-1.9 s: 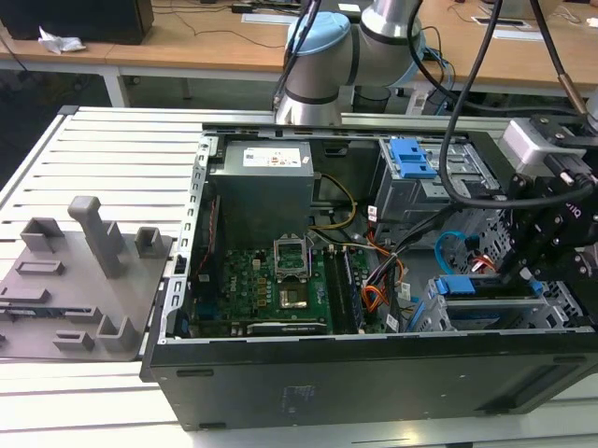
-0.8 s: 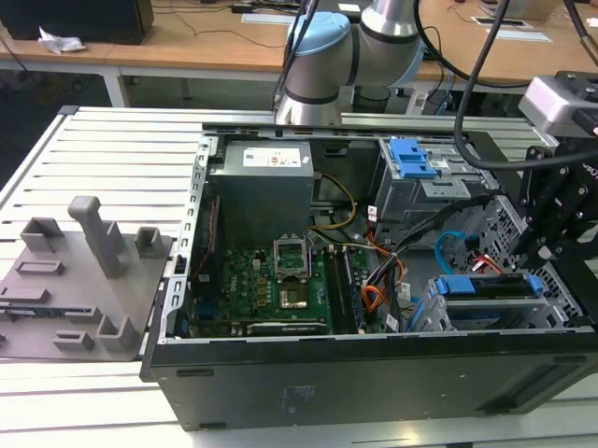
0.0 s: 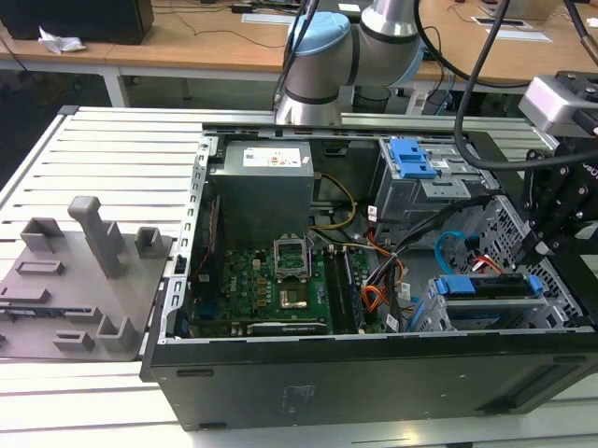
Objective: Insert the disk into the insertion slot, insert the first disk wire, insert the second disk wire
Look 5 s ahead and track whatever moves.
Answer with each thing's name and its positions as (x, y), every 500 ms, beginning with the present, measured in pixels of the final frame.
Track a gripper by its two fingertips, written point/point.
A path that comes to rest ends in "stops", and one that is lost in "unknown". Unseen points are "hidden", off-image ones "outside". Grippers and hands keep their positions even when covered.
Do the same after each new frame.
gripper: (524, 250)/(531, 260) (527, 255)/(528, 255) (527, 255)/(527, 255) (509, 255)/(509, 256) (498, 256)/(498, 256) (489, 264)/(489, 264) (487, 265)/(487, 265) (487, 265)/(487, 265) (488, 264)/(488, 264) (492, 258)/(492, 258) (492, 257)/(492, 258)

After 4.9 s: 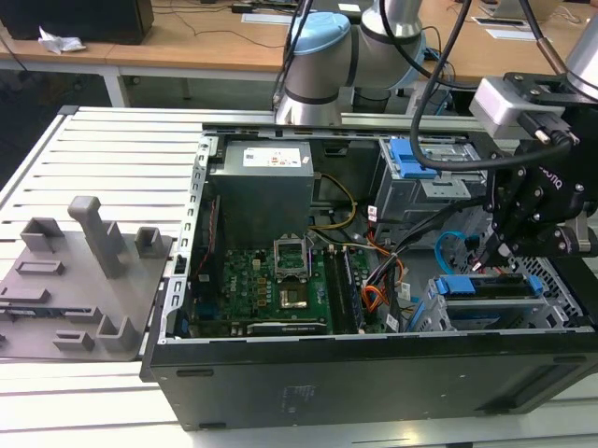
gripper: (492, 257)/(492, 258) (491, 255)/(494, 260) (488, 250)/(497, 266) (488, 250)/(498, 266) (488, 251)/(499, 266) (482, 240)/(493, 255) (479, 234)/(490, 249) (480, 231)/(492, 245) (478, 226)/(490, 240) (474, 226)/(485, 240) (469, 227)/(481, 241)

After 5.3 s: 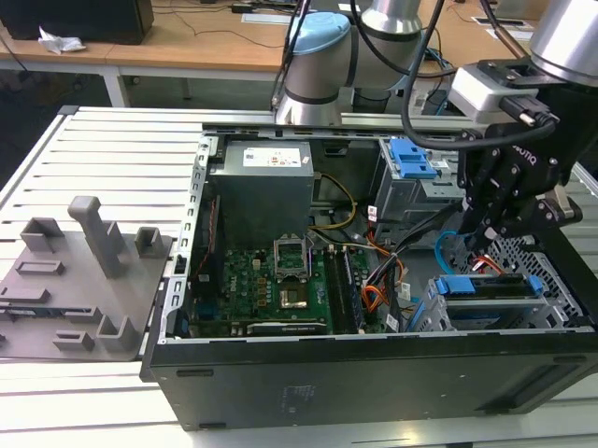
blue SATA data cable: (450, 246) (450, 246) (450, 246) (451, 248) (453, 253) (453, 256) (453, 258) (452, 259) (453, 259) stops
gripper: (468, 229)/(480, 243) (467, 234)/(478, 248) (471, 239)/(474, 243) (471, 239)/(474, 243) (477, 252)/(481, 256) (480, 259)/(484, 264) (479, 263)/(483, 268) (477, 266)/(481, 271) stops

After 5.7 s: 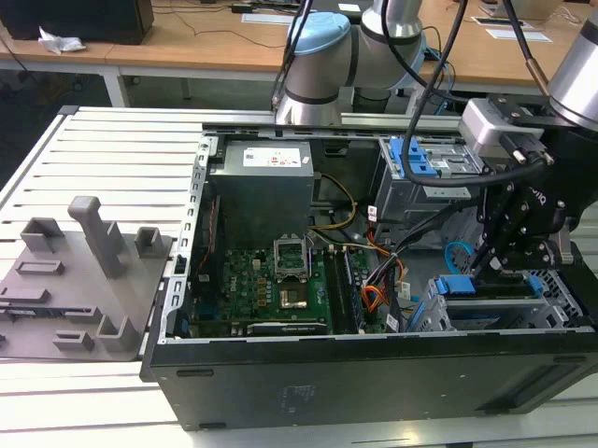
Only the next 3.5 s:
gripper: (485, 266)/(487, 271) (490, 266)/(493, 271) (495, 268)/(497, 272) (494, 270)/(497, 275) (492, 270)/(496, 276) (496, 262)/(502, 272) (507, 256)/(507, 257) (492, 258)/(492, 258)

